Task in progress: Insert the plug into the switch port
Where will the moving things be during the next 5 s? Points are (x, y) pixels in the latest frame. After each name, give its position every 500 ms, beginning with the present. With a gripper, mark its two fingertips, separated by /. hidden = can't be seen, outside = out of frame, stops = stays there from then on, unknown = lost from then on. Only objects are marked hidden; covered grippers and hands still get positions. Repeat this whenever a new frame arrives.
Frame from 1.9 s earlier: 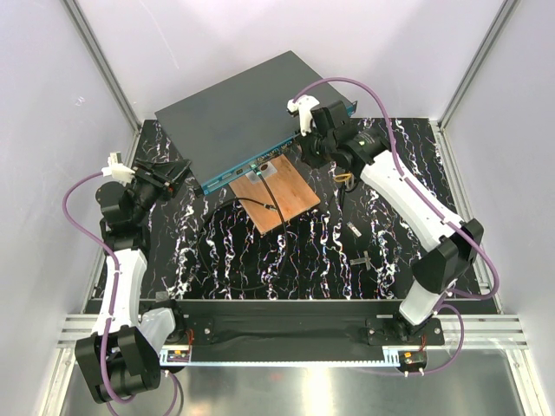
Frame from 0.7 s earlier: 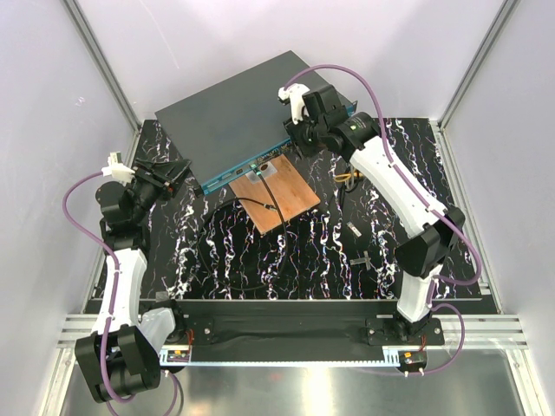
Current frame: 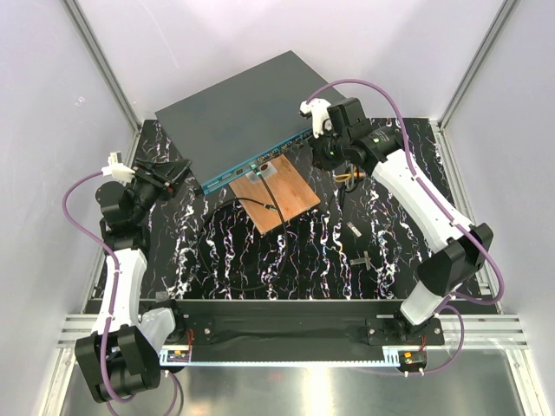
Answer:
robot's left gripper: (188, 168)/(188, 160) (188, 168)/(188, 160) (188, 168)/(188, 160) (188, 168)/(188, 160) (188, 168)/(188, 160) (188, 168)/(189, 160) (185, 165)/(189, 153) (147, 165)/(152, 147) (126, 141)/(146, 137) (130, 142)/(153, 144) (129, 142)/(153, 144)
robot's right gripper: (314, 164)/(315, 163) (305, 148)/(305, 148) (303, 149)/(303, 149) (301, 149)/(302, 148) (300, 148)/(301, 147) (299, 147)/(300, 147) (295, 165)/(306, 161) (345, 217)/(360, 205) (355, 241)/(366, 232) (346, 229)/(356, 221) (352, 228)/(352, 228)

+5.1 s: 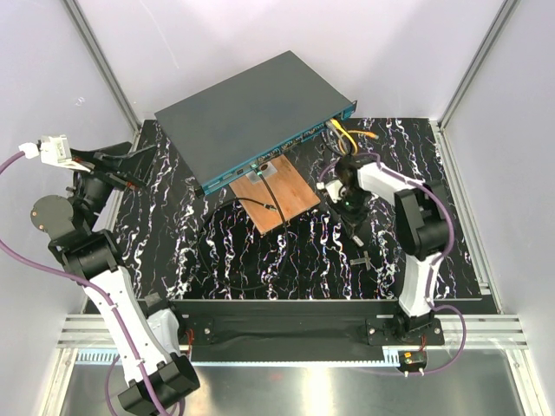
small silver transceiver plug: (356, 239) (355, 220) (340, 173) (324, 120) (319, 130) (315, 153) (307, 201) (314, 211) (313, 207) (313, 204) (324, 185)
robot's left gripper: (129, 141)/(153, 144) (137, 137)/(160, 142) (226, 128)/(250, 153) (303, 133)/(324, 158) (313, 129)/(320, 136) (299, 153)/(299, 153) (303, 204)/(303, 204) (308, 204)/(308, 204) (309, 203)/(309, 203) (310, 198)/(307, 208) (205, 125)/(237, 149)
robot's right gripper: (353, 235)/(353, 235) (356, 230)/(356, 230) (340, 130)/(340, 130) (329, 108)/(329, 108) (322, 125)/(322, 125) (322, 155)/(335, 138) (320, 205)/(325, 191) (319, 221)/(325, 204) (316, 216)/(319, 207) (318, 211)/(318, 211) (336, 194)/(336, 194)

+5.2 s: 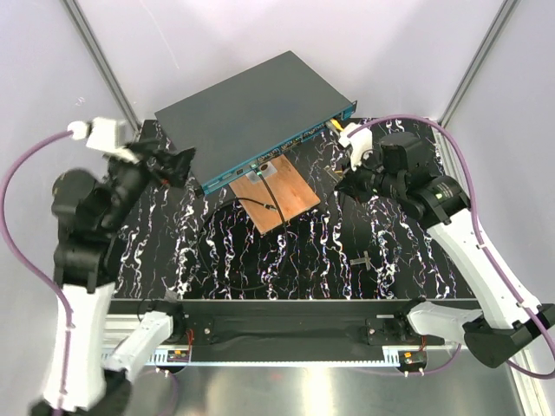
small silver transceiver plug: (332, 173) (324, 162) (319, 154) (318, 151) (317, 148) (315, 146) (314, 146) (312, 146) (310, 145) (308, 142) (305, 139)
robot's left gripper: (162, 140)/(195, 146) (175, 180)/(183, 164) (183, 172)/(183, 157) (197, 162)/(194, 151) stops
robot's right gripper: (339, 184)/(339, 184) (330, 169)/(330, 169) (325, 162)/(325, 162) (324, 159)/(324, 159) (323, 155)/(323, 155) (320, 154)/(320, 154) (318, 156)/(318, 156) (315, 153)/(315, 153) (314, 152)/(314, 152) (313, 149)/(313, 149) (311, 147)/(311, 147)

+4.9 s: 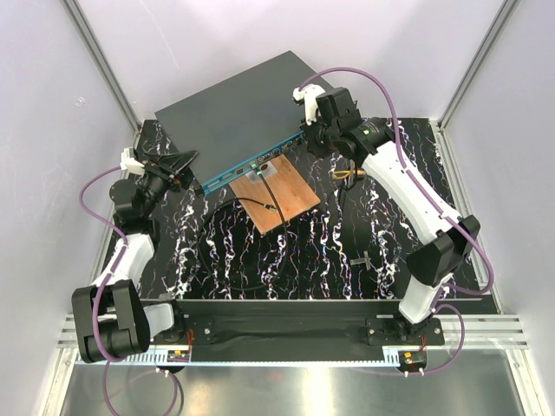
robot's left gripper: (200, 160)/(197, 151) (200, 160)/(196, 151) (199, 160)/(197, 151) (200, 160)/(197, 151) (200, 160)/(197, 151) (200, 160)/(197, 151) (200, 160)/(197, 151) (200, 161)/(197, 152) (167, 167)/(167, 152) (142, 172)/(159, 164) (155, 180)/(178, 186)
robot's right gripper: (312, 148)/(312, 148) (309, 146)/(310, 146) (304, 145)/(317, 137) (311, 154)/(322, 147) (313, 148)/(314, 147) (309, 144)/(310, 144) (308, 143)/(308, 143) (306, 147)/(317, 142) (348, 183)/(369, 169) (372, 250)/(382, 235) (358, 269)/(360, 252)

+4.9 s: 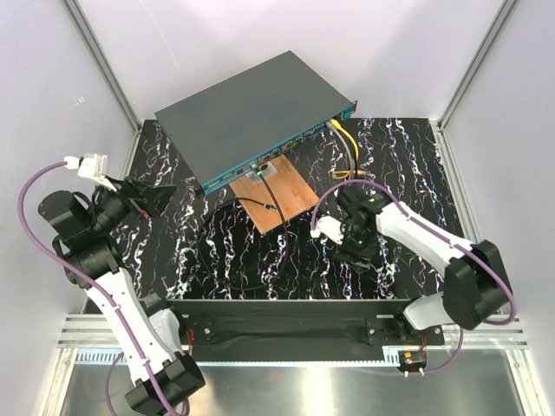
small silver transceiver plug: (358, 261) (358, 231) (359, 201) (362, 172) (372, 154) (376, 148) hidden hidden (325, 176) (324, 201) (323, 217)
robot's left gripper: (151, 181)/(174, 184) (159, 176)/(184, 187) (159, 162)/(186, 176) (207, 104)/(234, 138) (323, 155)/(336, 189) (351, 169)/(363, 189) (366, 165)/(375, 178) (365, 174)/(365, 174) (324, 189)/(324, 189) (322, 232)/(322, 232) (323, 234)/(323, 234)
robot's right gripper: (359, 271)/(362, 253) (354, 266)/(355, 252) (354, 259)/(354, 259) (366, 165)/(366, 165) (372, 150)/(372, 150) (375, 153)/(375, 153) (371, 160)/(371, 160) (367, 158)/(374, 165) (365, 166)/(382, 147) (357, 239)/(356, 205) (337, 238)/(331, 214)

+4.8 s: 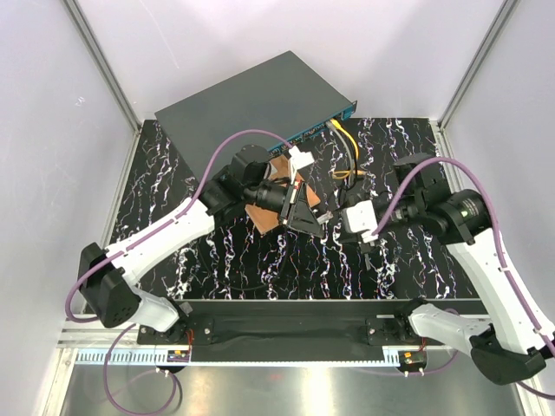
small silver transceiver plug: (324, 218) (321, 216) (317, 214) (313, 212) (313, 190) (321, 172) (318, 158) (320, 147) (319, 144) stops
robot's left gripper: (324, 233)/(324, 233) (323, 238)/(323, 238) (322, 238)/(323, 238) (275, 169)/(285, 171) (151, 167)/(159, 152) (172, 178)/(172, 161) (194, 161)/(192, 149) stops
robot's right gripper: (339, 240)/(332, 214) (331, 236)/(326, 217) (324, 222)/(324, 222) (325, 214)/(325, 214) (323, 195)/(323, 195) (327, 179)/(327, 179) (324, 165)/(324, 165) (325, 156)/(325, 156) (325, 153)/(325, 153) (323, 149)/(323, 149) (322, 150)/(322, 150)

